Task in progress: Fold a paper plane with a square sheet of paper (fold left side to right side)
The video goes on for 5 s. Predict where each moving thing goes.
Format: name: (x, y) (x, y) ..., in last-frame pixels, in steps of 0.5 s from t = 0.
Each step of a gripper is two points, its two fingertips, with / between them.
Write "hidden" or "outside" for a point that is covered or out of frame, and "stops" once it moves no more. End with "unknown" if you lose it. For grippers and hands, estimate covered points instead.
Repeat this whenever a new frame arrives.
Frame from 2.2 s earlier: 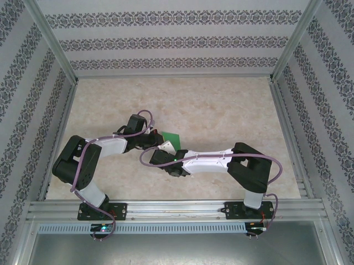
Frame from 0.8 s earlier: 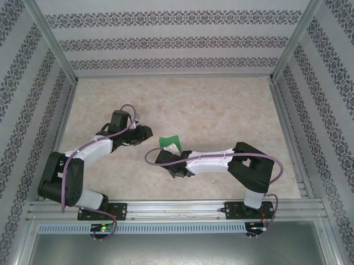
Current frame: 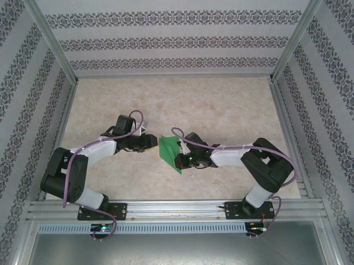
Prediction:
robot's left gripper: (155, 146)/(159, 144) (163, 152)/(167, 150) (164, 150)/(169, 148) stops
robot's right gripper: (175, 164)/(175, 164) (174, 166)/(174, 166) (173, 166)/(174, 166) (171, 165)/(175, 165) (172, 155)/(177, 155) (170, 154)/(173, 154) (173, 156)/(174, 156) (175, 155)/(176, 155) stops

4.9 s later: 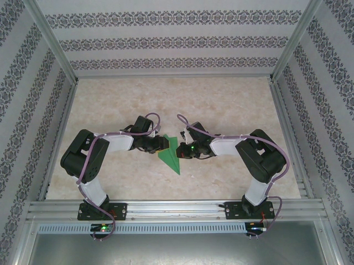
robot's left gripper: (164, 149)/(169, 147) (164, 144)/(169, 142) (172, 148)/(172, 148) (172, 150)/(172, 150) stops
robot's right gripper: (177, 155)/(177, 155) (177, 155)/(177, 155) (176, 155)/(176, 155) (176, 155)/(176, 155) (176, 155)/(176, 155) (175, 154)/(176, 154) (175, 149)/(180, 150) (173, 160)/(173, 160) (173, 166)/(173, 166) (175, 169)/(175, 169) (175, 169)/(175, 169)

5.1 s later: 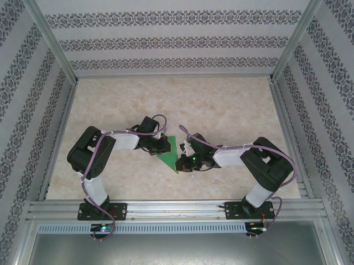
robot's left gripper: (170, 151)/(170, 151) (170, 151)/(170, 151) (170, 151)/(170, 151) (170, 151)/(170, 151) (170, 151)/(170, 151) (170, 151)/(170, 151) (170, 151)/(170, 150) (168, 138)/(169, 138) (168, 146)/(168, 146) (170, 149)/(170, 149) (171, 152)/(171, 152)
robot's right gripper: (175, 169)/(176, 169) (176, 171)/(176, 171) (180, 176)/(180, 176) (172, 163)/(172, 163) stops

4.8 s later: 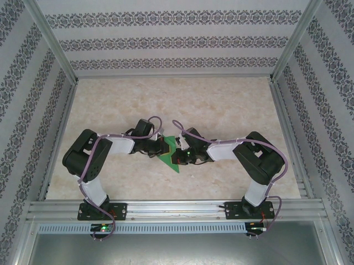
robot's left gripper: (170, 152)/(170, 152) (171, 152)/(171, 152) (171, 151)/(171, 151) (167, 143)/(167, 143) (161, 133)/(161, 133) (159, 133)/(159, 133) (170, 149)/(170, 149) stops

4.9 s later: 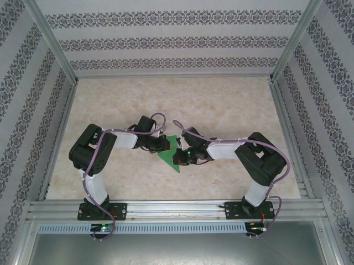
green paper sheet: (169, 151) (169, 151) (169, 151) (169, 150) (168, 150) (168, 150) (168, 150) (168, 148) (171, 139) (172, 125) (168, 122)
robot's left gripper: (171, 149)/(171, 149) (171, 149)/(171, 149) (171, 149)/(171, 149) (171, 149)/(171, 149) (170, 148)/(170, 148) (169, 140)/(171, 139) (152, 132)/(157, 131) (146, 131)/(152, 130) (142, 125)/(149, 125) (151, 116)/(154, 117) (157, 117)/(159, 119)
robot's right gripper: (174, 163)/(174, 163) (176, 168)/(177, 168) (177, 166)/(177, 166) (174, 167)/(174, 167) (181, 174)/(181, 174) (183, 164)/(188, 165) (174, 156)/(181, 155) (174, 155)/(175, 155) (175, 147)/(175, 146) (179, 131)/(179, 131) (176, 132)/(176, 132)

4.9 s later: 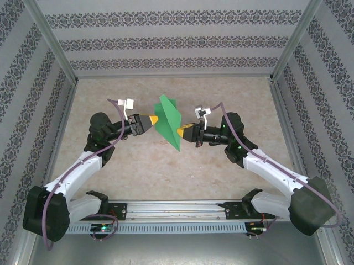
green paper sheet: (169, 121) (164, 126) (163, 126) (165, 125) (166, 124) (168, 123) (169, 124) (170, 125) (172, 127) (177, 132) (180, 135)
robot's left gripper: (156, 117)/(158, 118) (161, 121)/(163, 122) (163, 121)/(163, 122) (162, 120)/(162, 120) (163, 118)/(163, 118) (166, 119)/(166, 119) (167, 120)/(167, 120) (168, 120)/(168, 120) (161, 120)/(164, 122) (136, 122)/(145, 123) (113, 124)/(125, 123)
robot's right gripper: (177, 131)/(177, 131) (172, 135)/(172, 135) (171, 135)/(171, 135) (171, 135)/(172, 134) (182, 134)/(188, 131) (173, 139)/(179, 136) (171, 135)/(174, 133) (173, 135)/(174, 134) (178, 135)/(178, 135) (181, 140)/(181, 140) (187, 144)/(187, 144)

